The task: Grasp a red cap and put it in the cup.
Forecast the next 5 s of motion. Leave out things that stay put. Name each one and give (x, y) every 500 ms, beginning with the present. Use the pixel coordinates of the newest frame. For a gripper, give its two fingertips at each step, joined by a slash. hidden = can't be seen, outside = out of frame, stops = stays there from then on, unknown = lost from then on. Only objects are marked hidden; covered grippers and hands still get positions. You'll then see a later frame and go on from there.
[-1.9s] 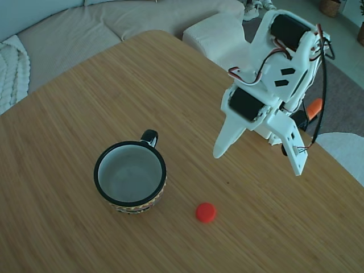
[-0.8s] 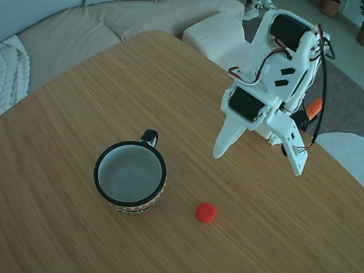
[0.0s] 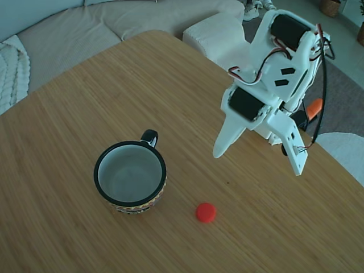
gripper: (219, 156)/(227, 149) (218, 156)/(226, 148) (206, 178)/(216, 168) (216, 195)/(224, 183) (220, 206)/(231, 185) (214, 211)/(227, 186) (210, 213)/(224, 188) (212, 211)/(226, 187) (214, 210)/(227, 186) (217, 213)/(230, 187) (218, 212)/(230, 186)

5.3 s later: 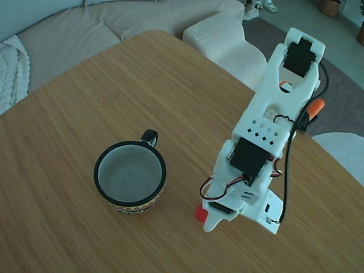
red bottle cap: (206, 212) (206, 212) (206, 212) (206, 212) (207, 213) (210, 208) (213, 204) (213, 204) (207, 199) (188, 180) (170, 161)
gripper: (216, 214)/(229, 189) (206, 209)/(221, 185) (205, 212)/(220, 188) (205, 212)/(220, 188) (208, 208)/(223, 184) (208, 208)/(221, 188) (208, 209)/(215, 197) (209, 207)/(216, 196) (204, 210)/(211, 198) (178, 188)/(189, 178) (155, 163)/(168, 155)

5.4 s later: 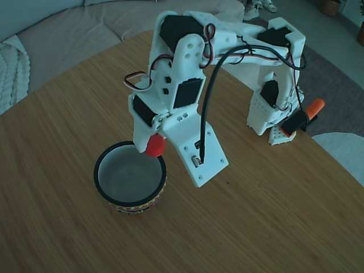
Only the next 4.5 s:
red bottle cap: (155, 146) (150, 156) (146, 169) (142, 171) (140, 172) (137, 188) (133, 186) stops
gripper: (144, 150)/(158, 143) (146, 161)/(159, 153) (137, 173)/(150, 165) (132, 175)/(145, 167) (131, 176)/(147, 166) (132, 176)/(155, 162) (138, 181)/(161, 166) (143, 183)/(165, 168) (164, 168)/(185, 153) (186, 153)/(204, 139)

